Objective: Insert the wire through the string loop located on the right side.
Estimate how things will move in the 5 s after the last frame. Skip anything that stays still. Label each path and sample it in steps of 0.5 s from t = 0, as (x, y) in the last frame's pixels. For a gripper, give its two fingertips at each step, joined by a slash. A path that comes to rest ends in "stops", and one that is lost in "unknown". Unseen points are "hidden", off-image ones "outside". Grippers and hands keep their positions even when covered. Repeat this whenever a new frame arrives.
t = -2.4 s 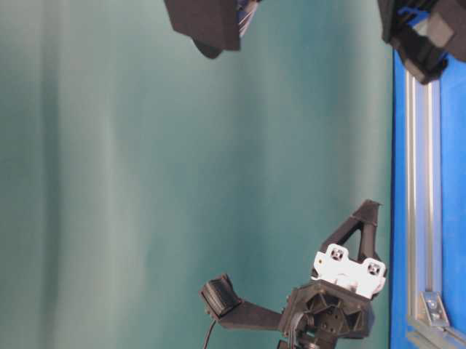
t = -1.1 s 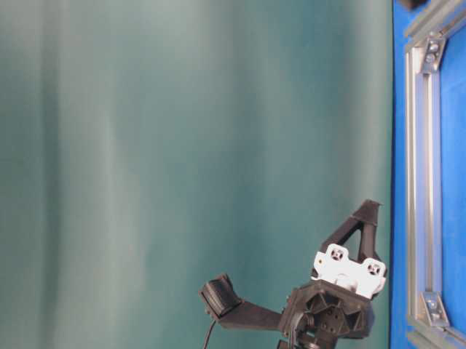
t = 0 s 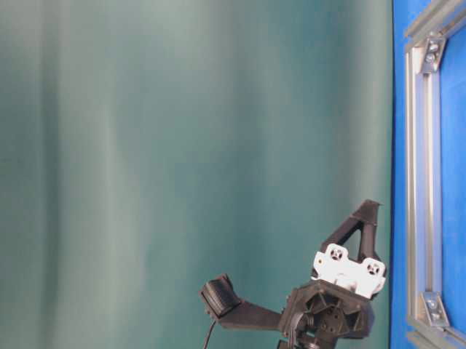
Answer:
left gripper: (374, 201)/(371, 201) (374, 201)/(371, 201) (374, 201)/(371, 201) (374, 201)/(371, 201) (374, 201)/(371, 201) (374, 201)/(371, 201) (374, 201)/(371, 201) (374, 201)/(371, 201) (374, 201)/(371, 201) (391, 195)/(388, 194) outside

